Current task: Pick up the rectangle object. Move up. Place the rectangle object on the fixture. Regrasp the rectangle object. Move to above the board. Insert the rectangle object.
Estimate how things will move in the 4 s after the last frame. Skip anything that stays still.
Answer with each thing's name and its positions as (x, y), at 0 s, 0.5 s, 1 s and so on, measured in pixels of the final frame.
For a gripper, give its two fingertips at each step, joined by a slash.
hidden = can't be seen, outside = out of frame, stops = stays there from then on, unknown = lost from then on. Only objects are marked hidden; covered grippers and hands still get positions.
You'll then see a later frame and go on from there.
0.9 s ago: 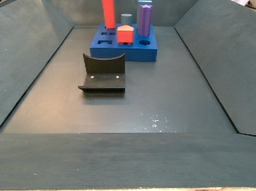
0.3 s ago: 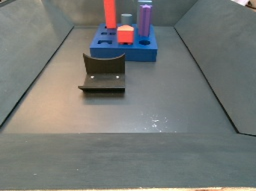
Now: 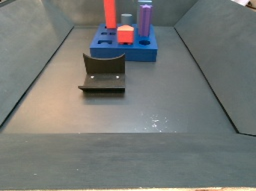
red rectangular block: (110, 9) (107, 8) (108, 8) (110, 9) (108, 10) (111, 16) (112, 18) stops
gripper: outside outside outside outside outside (105, 6)/(114, 6) (106, 10)/(115, 10) stops

